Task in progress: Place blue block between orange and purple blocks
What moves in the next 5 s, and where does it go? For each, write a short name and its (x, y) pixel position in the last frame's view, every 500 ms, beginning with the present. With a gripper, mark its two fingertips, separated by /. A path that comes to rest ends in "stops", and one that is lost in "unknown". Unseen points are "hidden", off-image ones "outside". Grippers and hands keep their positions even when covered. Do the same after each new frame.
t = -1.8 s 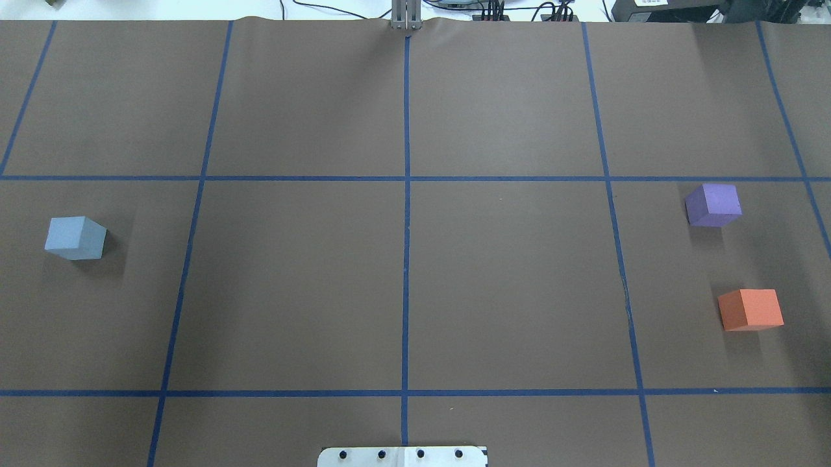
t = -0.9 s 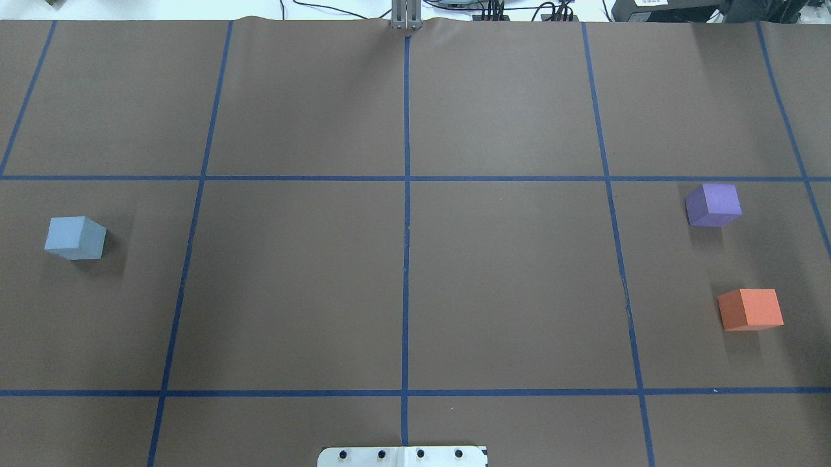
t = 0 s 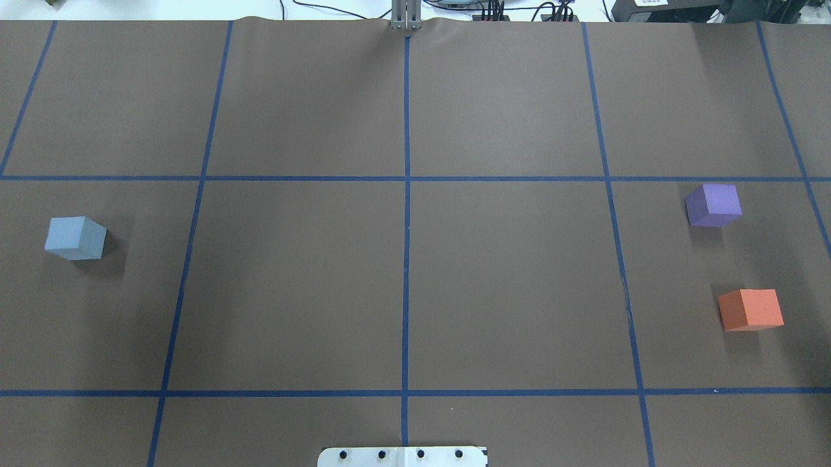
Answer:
light blue block: (75, 237) (75, 237) (75, 237) (89, 229) (119, 213) (199, 181) (304, 208) (393, 235) (406, 246) stops
robot's left gripper: outside (9, 233)/(54, 236) (47, 242)/(94, 242) (64, 244)/(101, 246) (109, 220)/(136, 223) (199, 191)/(228, 193) (329, 224)/(357, 224) (385, 244)/(413, 243) (388, 248)/(426, 249) (342, 199)/(393, 204) (192, 153)/(241, 169)
robot's right gripper: outside outside outside outside outside outside outside outside outside outside (772, 185)/(812, 174)

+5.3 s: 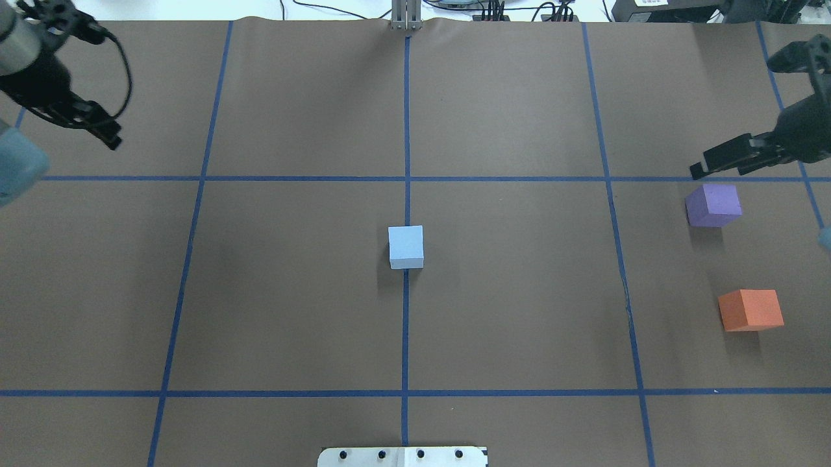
light blue block: (406, 246) (406, 246) (406, 246) (406, 246) (407, 246) (410, 245) (460, 230) (583, 202) (694, 213) (747, 234) (739, 249)
robot's left gripper: (68, 123)/(114, 145) outside outside outside outside outside outside outside stops
robot's right gripper: (688, 175)/(730, 171) (545, 191)/(594, 191) (440, 223)/(492, 219) (389, 233)/(439, 229) (381, 244)/(429, 239) (389, 250)/(419, 246) (425, 229)/(454, 226) (546, 197)/(576, 191) (679, 206)/(710, 203) (724, 237)/(754, 236) (712, 251)/(740, 250)

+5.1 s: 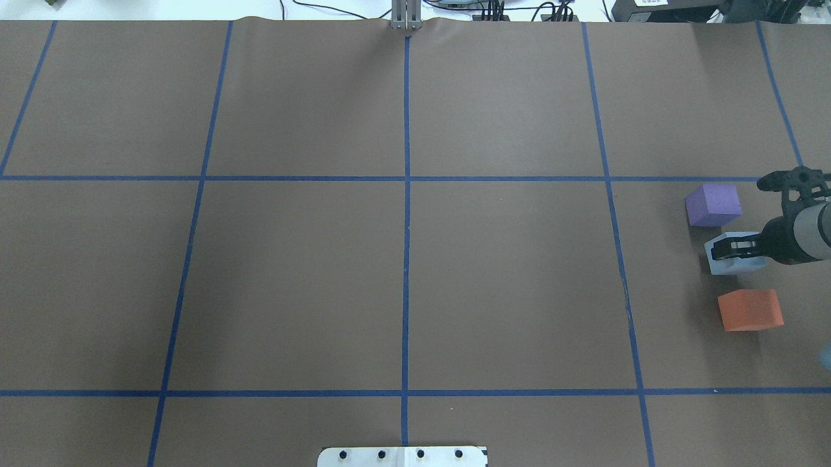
robot's right gripper: (709, 255)/(737, 253) (704, 259)/(742, 256) (714, 260)/(757, 257) (802, 234)/outside outside outside outside outside outside outside outside

